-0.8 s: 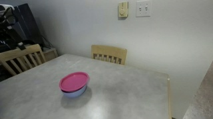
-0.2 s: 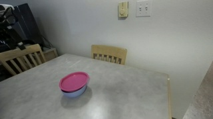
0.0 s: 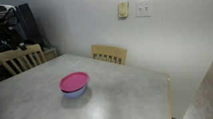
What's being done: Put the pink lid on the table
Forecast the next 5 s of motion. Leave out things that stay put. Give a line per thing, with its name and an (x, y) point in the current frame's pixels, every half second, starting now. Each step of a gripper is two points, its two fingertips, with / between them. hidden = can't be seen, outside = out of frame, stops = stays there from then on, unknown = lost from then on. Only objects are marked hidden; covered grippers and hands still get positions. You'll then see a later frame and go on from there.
gripper: (25, 49)/(16, 49) (44, 56)/(36, 53) (59, 75)/(52, 70) (62, 79)/(56, 74) (68, 79)/(60, 76) (69, 74)/(59, 74) (68, 75)/(57, 76) (72, 77)/(62, 79) (72, 77)/(62, 79) (72, 79)/(61, 82) (71, 81)/(66, 82)

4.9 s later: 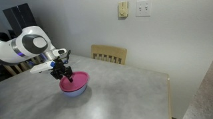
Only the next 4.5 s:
pink lid: (74, 81) (76, 81) (78, 81) (77, 76) (71, 66) (68, 64) (71, 69) (73, 72) stops
blue bowl: (75, 87) (77, 86) (79, 86) stops
gripper: (71, 81)/(65, 82) (71, 79)/(68, 80) (70, 79)/(69, 79) (68, 75)/(67, 76) (62, 65)/(61, 65) (59, 62)/(58, 62) (63, 68)/(62, 69) (65, 71)/(64, 72) (68, 68)/(63, 70) (66, 57)/(56, 60)

